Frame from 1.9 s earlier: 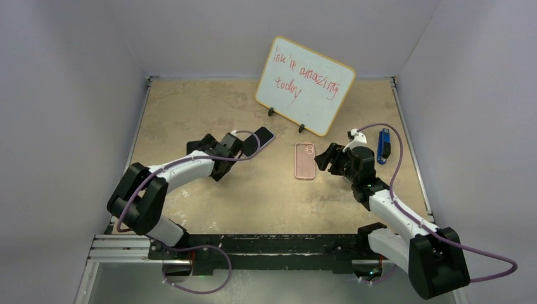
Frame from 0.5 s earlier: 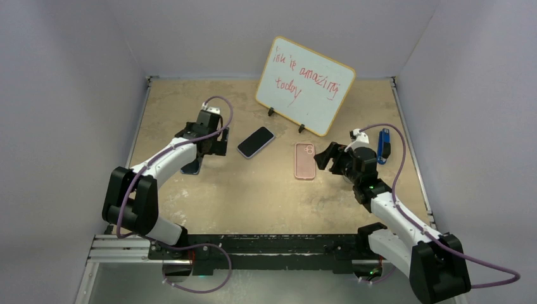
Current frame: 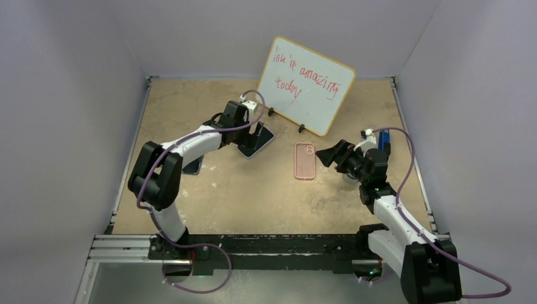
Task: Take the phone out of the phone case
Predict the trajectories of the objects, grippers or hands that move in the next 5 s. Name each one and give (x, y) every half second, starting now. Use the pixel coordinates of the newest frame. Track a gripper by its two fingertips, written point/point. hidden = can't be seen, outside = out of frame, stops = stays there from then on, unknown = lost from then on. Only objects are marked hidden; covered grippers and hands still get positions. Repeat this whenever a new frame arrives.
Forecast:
black smartphone: (256, 142) (256, 142) (257, 142) (259, 143) (260, 144) (261, 145) (260, 145) (257, 144) (255, 151) (264, 164) (266, 167)
lavender phone case: (256, 142) (256, 142) (257, 142) (259, 143) (260, 144) (261, 145) (260, 145) (257, 144) (255, 151) (264, 164) (267, 167)
robot's left gripper: (234, 135)/(255, 144) (247, 137)/(266, 146) (251, 134)/(269, 145) (253, 137)/(271, 147) (257, 135)/(274, 145) (254, 138)/(272, 151) (248, 136)/(267, 148) (248, 139)/(266, 147) (247, 148)/(265, 152) (258, 164)/(273, 163) (260, 167)/(274, 163)
robot's right gripper: (317, 152)/(332, 156) (321, 142)/(334, 143) (318, 147)/(331, 147) (317, 149)/(330, 148) (317, 149)/(330, 148) (316, 151)/(329, 150) (315, 154)/(328, 152) (312, 157)/(324, 154) (287, 172)/(300, 167) (275, 185)/(291, 182) (262, 178)/(277, 178)

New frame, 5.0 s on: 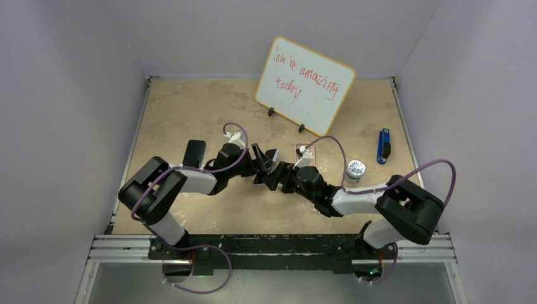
black smartphone: (266, 167) (265, 169) (264, 169) (267, 171) (268, 171) (263, 176) (261, 177) (257, 176) (258, 178) stops
lavender phone case: (267, 167) (266, 169) (264, 169) (267, 171) (268, 171) (263, 176) (261, 177) (257, 176) (258, 178) stops
robot's left gripper: (260, 167)/(274, 164) (259, 170)/(272, 165) (256, 168)/(271, 167) (252, 163)/(266, 169) (260, 170)/(268, 179) (264, 176)/(266, 180) (264, 179)/(264, 181) (260, 175)/(260, 176) (261, 177)/(261, 178) stops
robot's right gripper: (263, 178)/(278, 179) (263, 176)/(266, 176) (267, 179)/(267, 179) (273, 181)/(274, 180) (274, 181)/(275, 180) (270, 186)/(270, 186) (270, 187)/(271, 183) (270, 190)/(271, 181) (271, 197)/(271, 189) (269, 203)/(269, 196) (269, 204)/(268, 199)

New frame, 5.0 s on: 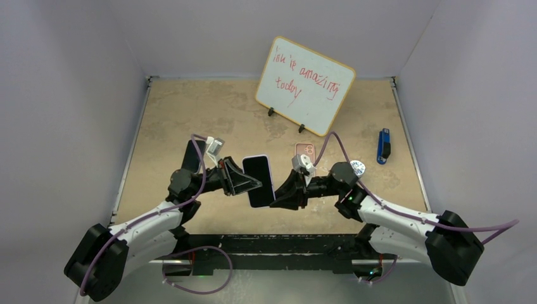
black smartphone: (258, 181) (258, 181) (257, 176) (255, 171) (250, 165) (243, 159) (242, 159) (243, 161) (245, 164) (247, 168) (249, 169)
lavender phone case: (258, 181) (258, 181) (257, 176) (255, 171) (250, 165) (243, 159) (242, 159) (243, 161) (245, 164) (247, 168) (249, 169)
robot's left gripper: (262, 180)/(262, 181) (261, 180)/(261, 181) (261, 177)/(261, 178) (258, 168)/(258, 169) (249, 156)/(249, 156) (245, 154)/(245, 154) (243, 155)/(242, 155) (243, 156)/(243, 156) (246, 160)/(245, 159) (249, 165)/(249, 164) (251, 165)/(250, 165)
robot's right gripper: (269, 204)/(268, 199) (268, 204)/(267, 198) (266, 198)/(265, 193) (267, 194)/(268, 185) (262, 197)/(267, 184) (245, 193)/(253, 183) (241, 186)/(249, 177) (242, 184)/(247, 176) (244, 190)/(247, 182) (256, 188)/(258, 185) (257, 195)/(260, 182)

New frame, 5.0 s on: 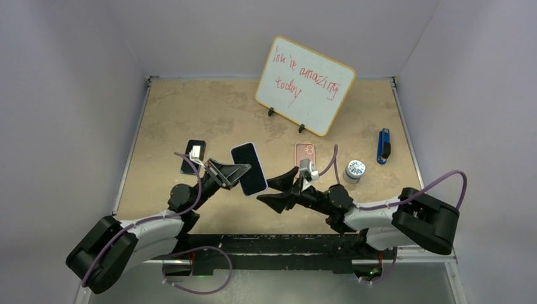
black smartphone: (249, 169) (250, 168) (250, 167) (254, 171) (259, 171) stops
lavender phone case: (249, 169) (250, 168) (250, 167) (254, 171) (259, 171) stops
robot's left gripper: (251, 165)/(250, 165) (253, 164)/(253, 164) (252, 163)/(251, 163) (257, 168)/(256, 168) (263, 168)/(262, 168) stops
robot's right gripper: (257, 196)/(260, 182) (261, 191)/(263, 183) (263, 189)/(263, 189) (265, 191)/(266, 185) (268, 203)/(269, 191) (268, 201)/(269, 193) (268, 201)/(268, 195) (267, 199)/(267, 195) (268, 198)/(268, 189) (269, 208)/(267, 193) (267, 206)/(266, 195)

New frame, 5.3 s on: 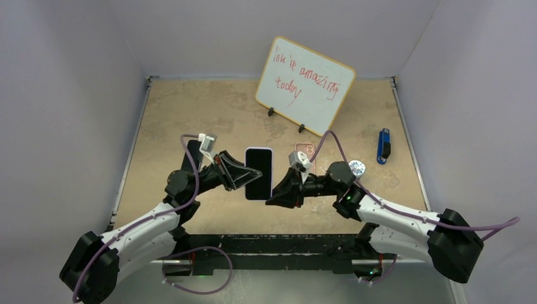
black smartphone: (258, 174) (258, 172) (257, 169) (256, 165) (253, 160) (254, 158) (258, 159) (262, 160) (268, 161) stops
lavender phone case: (258, 174) (258, 172) (257, 169) (256, 165) (253, 160) (254, 158) (258, 159) (262, 160) (268, 161) stops
robot's left gripper: (262, 170)/(262, 171) (262, 169)/(262, 170) (262, 168)/(261, 169) (260, 162)/(259, 163) (258, 158)/(257, 159) (257, 156)/(256, 157) (262, 159)/(262, 160) (264, 159)/(269, 161) (250, 159)/(264, 163) (256, 166)/(271, 179) (265, 168)/(278, 181)
robot's right gripper: (265, 201)/(265, 198) (264, 200)/(264, 196) (264, 197)/(263, 193) (264, 189)/(264, 186) (263, 184)/(263, 182) (263, 176)/(263, 174) (262, 174)/(262, 172) (266, 174)/(266, 173) (270, 174)/(271, 173) stops

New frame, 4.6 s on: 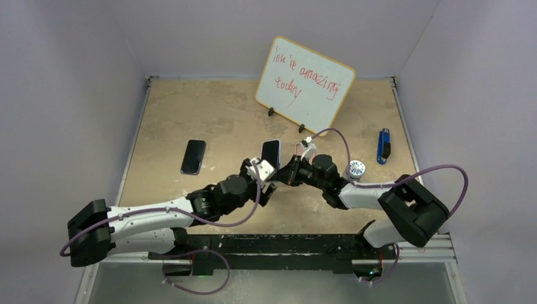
black smartphone: (270, 161) (269, 162) (269, 163) (268, 163) (265, 162) (246, 153) (232, 154) (223, 157) (217, 157) (217, 158) hidden
lavender phone case: (270, 161) (270, 161) (271, 162) (272, 162) (272, 161) (277, 157) (280, 158) stops
robot's left gripper: (261, 170)/(275, 185) (264, 167)/(277, 180) (260, 164)/(270, 173) (264, 165)/(271, 171) (262, 167)/(264, 168) (246, 162)/(248, 163) (230, 159)/(232, 160) (222, 160)/(223, 161) (217, 161)/(220, 164) (210, 157)/(225, 167) (212, 158)/(231, 171)
robot's right gripper: (272, 174)/(273, 174) (271, 175)/(272, 176) (270, 174)/(271, 174) (272, 174)/(273, 174) (272, 173)/(273, 174) (278, 164)/(279, 165) (281, 169)/(283, 169) (283, 171)/(291, 172) (280, 162)/(294, 163) (288, 156)/(305, 156) (296, 159)/(314, 160)

